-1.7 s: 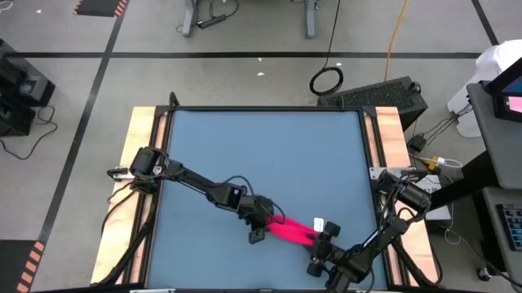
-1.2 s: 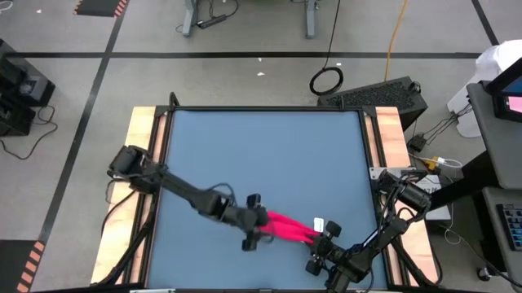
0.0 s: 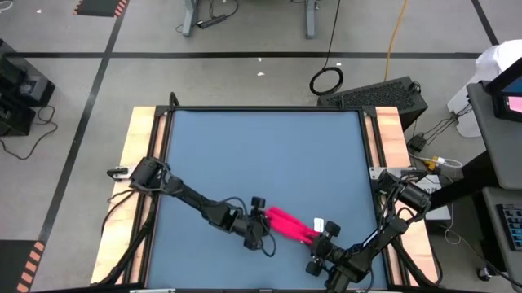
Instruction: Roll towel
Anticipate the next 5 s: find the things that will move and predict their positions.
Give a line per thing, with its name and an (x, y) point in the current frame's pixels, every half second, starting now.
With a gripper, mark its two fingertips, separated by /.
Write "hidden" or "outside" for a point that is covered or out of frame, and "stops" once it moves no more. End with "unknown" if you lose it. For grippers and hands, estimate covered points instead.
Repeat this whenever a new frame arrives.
pink-red towel: (292, 226) (289, 244) (291, 246) (295, 242) (295, 240) (295, 239) (295, 238) (296, 239) (297, 241) (296, 239) (294, 237)
robot's left gripper: (272, 219)/(271, 226) (266, 243)/(265, 244) (268, 243)/(268, 244) (272, 239)/(272, 240) (273, 238)/(273, 238) (273, 227)/(273, 233) (275, 232)/(273, 247) (277, 230)/(276, 238) (274, 238)/(274, 240) (274, 233)/(274, 234) (273, 233)/(273, 234)
robot's right gripper: (305, 241)/(306, 238) (304, 254)/(304, 250) (307, 263)/(308, 253) (315, 258)/(317, 250) (318, 245)/(319, 244) (319, 245)/(319, 245) (319, 246)/(319, 245) (318, 246)/(318, 245) (321, 251)/(321, 246) (320, 255)/(321, 249) (319, 248)/(321, 236)

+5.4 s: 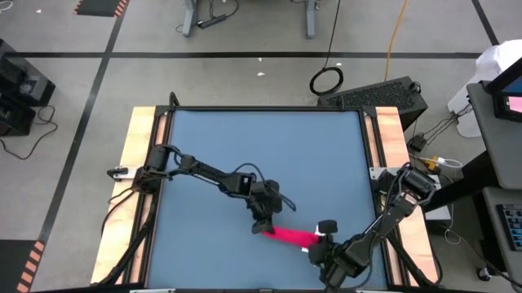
pink-red towel: (293, 237) (287, 251) (289, 247) (291, 242) stops
robot's left gripper: (274, 232)/(274, 233) (266, 252)/(265, 253) (270, 239)/(270, 240) (271, 236)/(270, 244) (278, 228)/(276, 240) (278, 232)/(277, 233) (278, 229)/(278, 230) (277, 217)/(277, 219) (282, 241)/(282, 243) (281, 236)/(281, 238) (282, 241)/(282, 243)
robot's right gripper: (317, 248)/(317, 243) (317, 255)/(317, 254) (318, 249)/(318, 249) (318, 247)/(318, 247) (320, 242)/(320, 242) (319, 243)/(319, 243) (319, 244)/(318, 237) (294, 247)/(294, 246) (291, 239)/(291, 239) stops

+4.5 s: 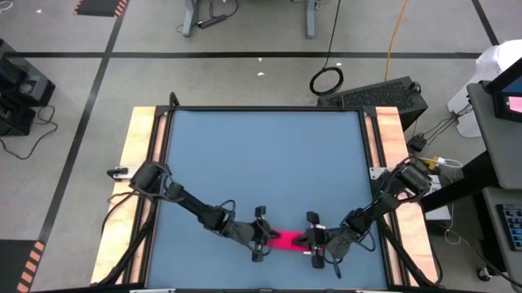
robot's left gripper: (281, 236)/(281, 238) (282, 241)/(282, 243) (280, 240)/(280, 242) (284, 233)/(284, 235) (284, 205)/(284, 206) (281, 183)/(281, 184) (276, 175)/(276, 175) (261, 166)/(261, 166) (242, 163)/(242, 164) (226, 165)/(227, 165) (220, 165)/(220, 165)
robot's right gripper: (292, 242)/(292, 242) (292, 240)/(292, 240) (295, 241)/(295, 241) (304, 245)/(304, 245) (320, 209)/(320, 209) (330, 196)/(330, 196) (328, 196)/(328, 196) (326, 195)/(326, 195) (325, 189)/(325, 189) stops

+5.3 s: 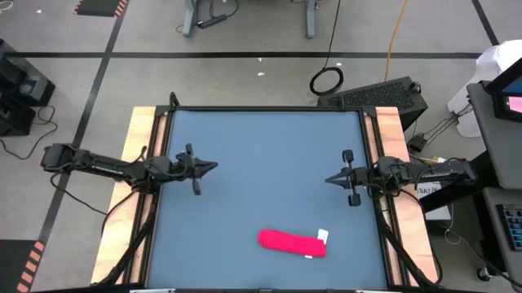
robot's left gripper: (218, 165)/(218, 165) (213, 163)/(213, 163) (208, 162)/(208, 162) (206, 169)/(206, 169) stops

